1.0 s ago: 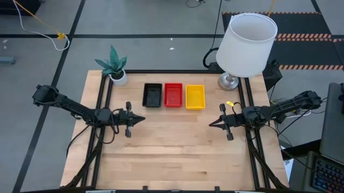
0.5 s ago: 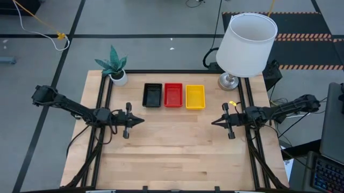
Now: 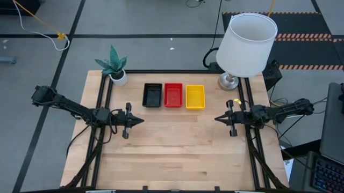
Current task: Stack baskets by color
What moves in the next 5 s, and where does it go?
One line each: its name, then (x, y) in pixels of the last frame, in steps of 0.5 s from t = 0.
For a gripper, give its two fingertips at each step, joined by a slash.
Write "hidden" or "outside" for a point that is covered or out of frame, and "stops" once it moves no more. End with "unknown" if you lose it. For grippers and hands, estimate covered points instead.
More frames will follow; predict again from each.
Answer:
robot's left gripper: (144, 121)/(144, 122) (144, 121)/(144, 122) (144, 122)/(144, 122) (144, 122)/(144, 122) (144, 120)/(144, 120) (142, 118)/(142, 118) (139, 117)/(139, 117) (135, 116)/(135, 116) (135, 117)/(135, 117) (135, 118)/(135, 118) (133, 114)/(133, 114)

